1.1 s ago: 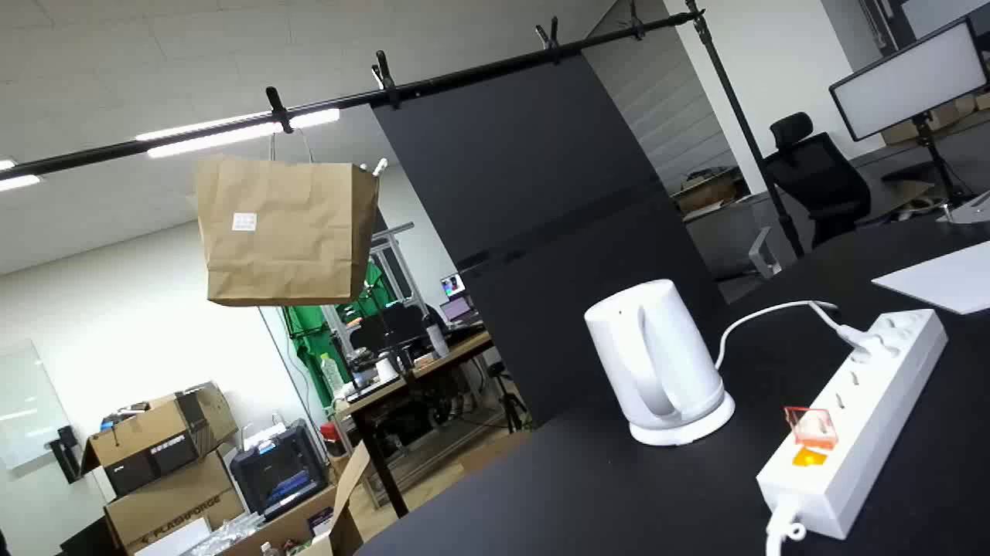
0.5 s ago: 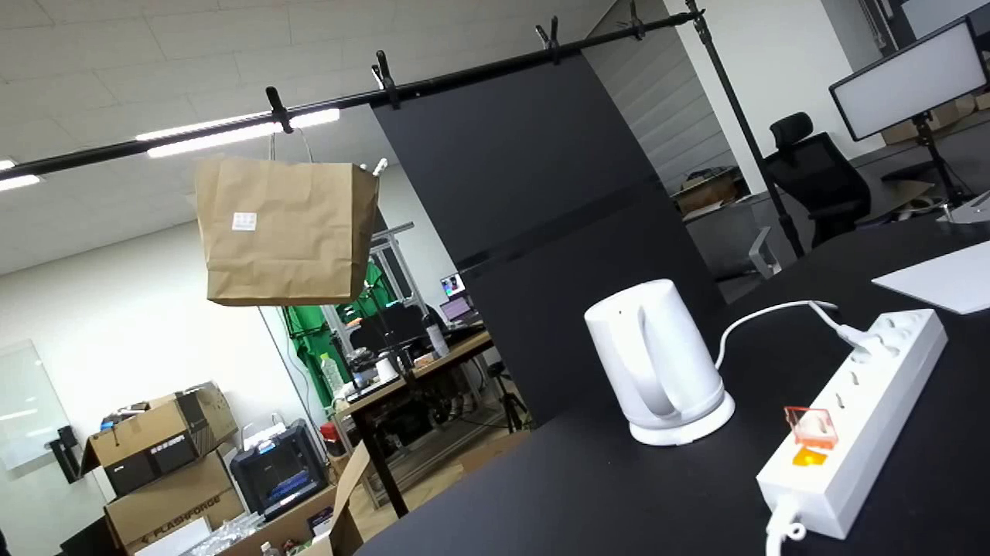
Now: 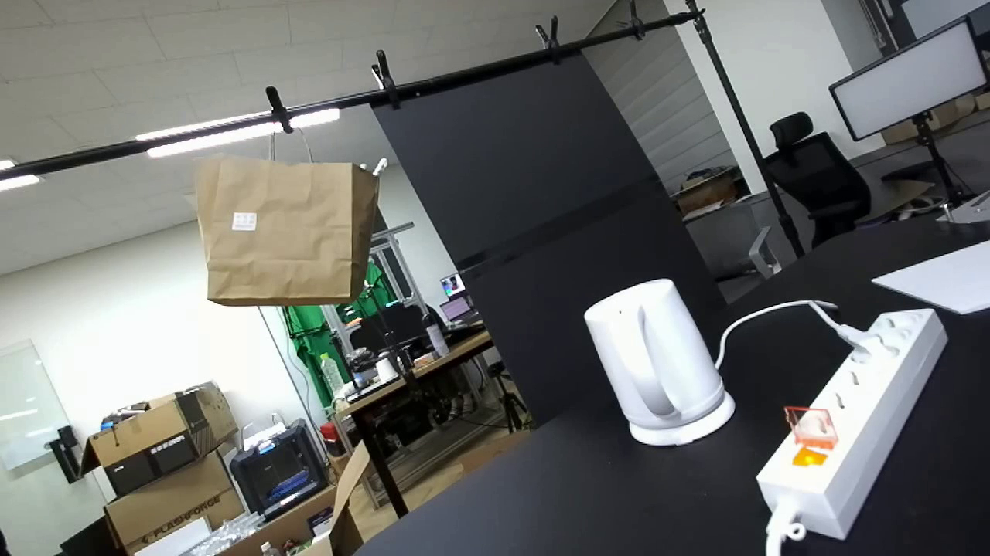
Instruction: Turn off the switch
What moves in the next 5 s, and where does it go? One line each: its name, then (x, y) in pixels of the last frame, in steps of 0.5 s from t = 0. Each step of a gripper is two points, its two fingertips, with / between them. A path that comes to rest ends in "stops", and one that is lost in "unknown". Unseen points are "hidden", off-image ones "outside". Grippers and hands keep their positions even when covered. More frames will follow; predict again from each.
black robot gripper: outside (797, 39)/(800, 36) (787, 93)/(790, 90) (786, 92)/(789, 89) (770, 103)/(773, 100) (775, 168)/(779, 165) (780, 233)/(784, 229) (783, 291)/(788, 286) (786, 335)/(789, 329) (796, 380)/(799, 374) (815, 421)/(817, 413)

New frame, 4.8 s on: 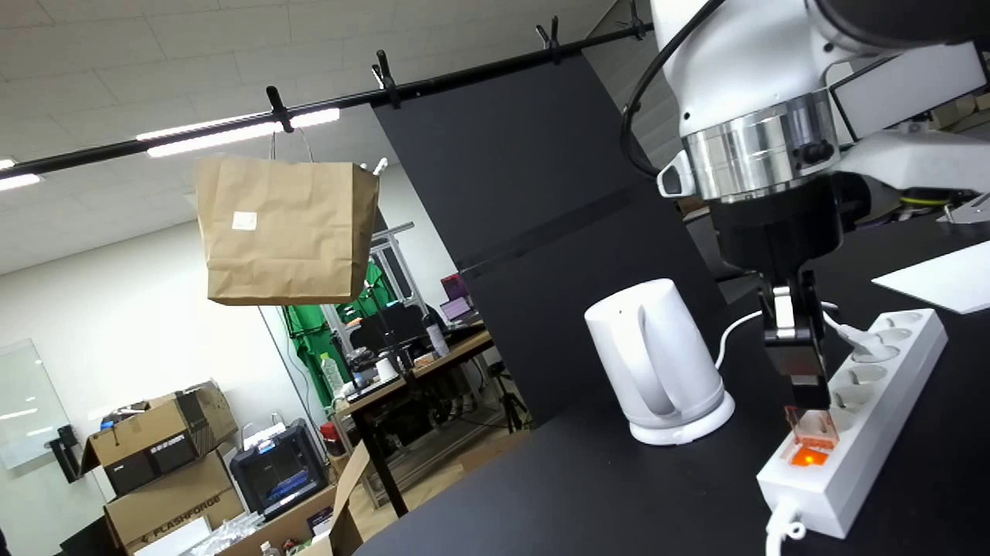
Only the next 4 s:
black robot gripper: (812, 409)/(814, 402) (819, 438)/(821, 430) (807, 445)/(811, 437) (802, 454)/(806, 447) (792, 451)/(798, 444) (781, 441)/(789, 435) (750, 417)/(760, 412) (682, 285)/(692, 280) (690, 213)/(699, 208)

